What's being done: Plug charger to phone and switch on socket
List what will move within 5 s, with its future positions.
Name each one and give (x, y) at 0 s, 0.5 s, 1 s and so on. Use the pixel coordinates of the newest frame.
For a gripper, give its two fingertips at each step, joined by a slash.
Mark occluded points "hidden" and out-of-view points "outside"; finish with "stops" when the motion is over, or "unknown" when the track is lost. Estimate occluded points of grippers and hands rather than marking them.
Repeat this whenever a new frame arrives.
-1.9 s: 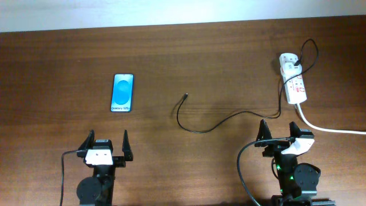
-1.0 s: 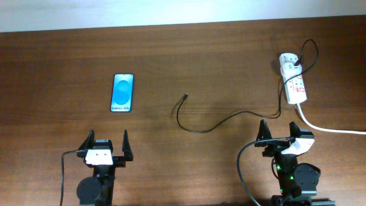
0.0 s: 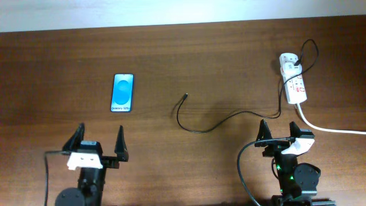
blue-screen smartphone: (122, 93) (122, 93) (122, 93) (123, 93) (124, 93) (124, 95) (130, 97) (145, 96) (160, 95) stops
robot's left gripper: (84, 124)/(120, 126) (88, 52)/(121, 52) (102, 72)/(129, 71) (114, 92)/(138, 93) (114, 92)/(134, 93) (115, 96)/(135, 96) (121, 107)/(138, 103) (144, 106)/(157, 97) (156, 101)/(164, 88) (158, 99)/(165, 85) (158, 99)/(165, 85)
robot's right gripper: (263, 121)/(291, 123) (263, 121)/(291, 123) (263, 121)/(291, 123) (263, 121)/(291, 123) (263, 121)/(291, 123) (263, 121)/(291, 123) (263, 121)/(291, 123) (263, 121)/(291, 123) (256, 122)/(280, 123) (252, 126)/(266, 130) (240, 104)/(261, 109)

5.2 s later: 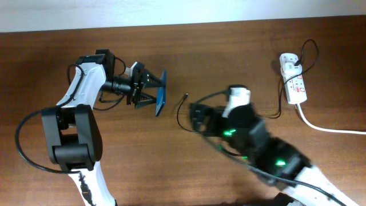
blue-screen smartphone: (161, 93) (162, 92) (162, 92) (186, 94) (211, 97) (227, 99) (210, 100) (192, 100) (182, 100) (177, 95) (177, 75)
robot's left gripper: (158, 99)/(165, 84) (159, 98)/(165, 83) (159, 98)/(165, 83) (156, 99)/(163, 80) (63, 66)/(57, 50) (152, 82)/(155, 64) (151, 101)/(160, 74) (141, 107)/(154, 82) (138, 103)/(150, 78) (149, 87)/(162, 69) (173, 74)/(180, 53)
robot's right gripper: (189, 105)/(215, 107) (153, 98)/(180, 98) (149, 97)/(166, 97) (157, 94)/(160, 94) (237, 103)/(237, 103) (226, 101)/(227, 101) (221, 105)/(221, 105) (206, 104)/(207, 104) (181, 106)/(181, 106) (194, 89)/(195, 89) (185, 72)/(185, 73)

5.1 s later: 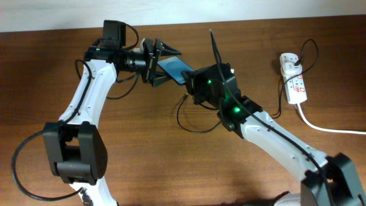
blue-screen smartphone: (177, 71) (173, 67) (170, 65) (144, 80) (142, 75) (148, 64) (155, 55) (166, 51) (168, 52) (173, 53) (173, 53)
black charging cable: (256, 113) (256, 113) (256, 113) (256, 113) (258, 112) (261, 109) (261, 109) (250, 114) (253, 105) (253, 106) (256, 103)
robot's left gripper: (174, 75)/(180, 53) (172, 71)/(175, 58) (173, 65)/(173, 62) (142, 77)/(143, 77) (126, 96)/(127, 96) (126, 96)/(126, 96) (177, 55)/(177, 55) (169, 52)/(169, 52) (170, 52)/(170, 52) (176, 54)/(176, 54) (176, 54)/(176, 54)
robot's right gripper: (184, 74)/(184, 74) (177, 71)/(177, 71) (175, 66)/(175, 68) (182, 83)/(203, 94) (175, 102)/(184, 110) (180, 109)/(181, 109) (181, 138)/(181, 138) (172, 128)/(172, 128) (176, 104)/(176, 104) (175, 113)/(175, 113) (180, 105)/(180, 105)

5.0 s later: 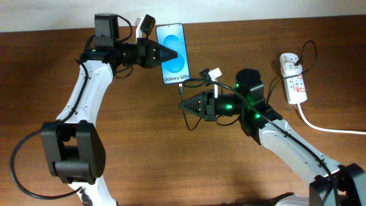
blue-screen smartphone: (173, 53) (175, 54) (175, 54) (177, 54) (177, 53) (177, 52) (180, 51) (181, 49) (180, 50) (196, 62) (210, 90)
black charging cable: (256, 103) (256, 103) (256, 103) (256, 103) (256, 103) (256, 102) (256, 102) (260, 106) (263, 109) (266, 113) (264, 117)
robot's left gripper: (176, 54)/(176, 54) (179, 55)/(179, 55) (177, 55)/(177, 54) (180, 55)/(180, 55) (181, 52)/(181, 52) (181, 53)/(181, 52) (180, 51)/(180, 51) (177, 45)/(177, 45) (183, 52)/(183, 52) (194, 63)/(194, 63) (204, 90)/(204, 90)
robot's right gripper: (180, 105)/(180, 105) (180, 104)/(180, 104) (180, 104)/(180, 104) (180, 104)/(180, 104) (180, 104)/(181, 104) (180, 103)/(180, 103) (179, 98)/(179, 98) (175, 106)/(199, 95) (184, 87)/(186, 87) (187, 96)/(210, 89) (250, 97)/(287, 97)

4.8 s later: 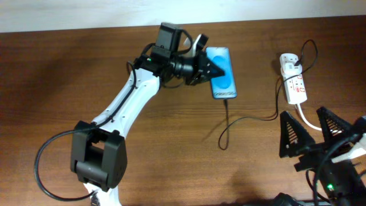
blue-screen smartphone: (221, 73) (198, 106) (196, 106) stops
black charging cable: (271, 117) (257, 117) stops
robot's left gripper: (225, 70)/(225, 70) (201, 108)/(201, 108) (185, 103)/(205, 101) (121, 65)/(147, 61) (32, 16)/(74, 9) outside outside outside/(48, 132) outside/(29, 151) stops
robot's right gripper: (280, 112)/(316, 108) (207, 97)/(239, 96) (205, 95)/(237, 95) (228, 76)/(263, 83) (348, 17)/outside outside outside (332, 149)/outside (319, 169)/outside (266, 124)/(294, 117) (254, 125)/(277, 121)

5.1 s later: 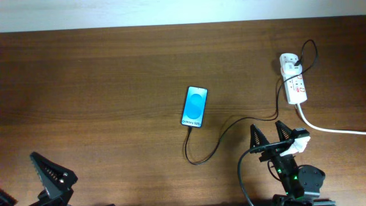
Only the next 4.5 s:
robot's left gripper: outside/(32, 150) outside/(44, 144) (44, 134)/(79, 122) (73, 140)/(101, 129) (79, 138)/(107, 129) (82, 136)/(112, 130) stops
robot's right gripper: (253, 125)/(277, 122) (263, 121)/(288, 123) (263, 121)/(288, 123) (263, 121)/(288, 123) (263, 121)/(288, 123) (263, 121)/(288, 123) (263, 121)/(288, 123) (267, 125)/(290, 132) (275, 89)/(279, 93) (300, 80)/(300, 80)

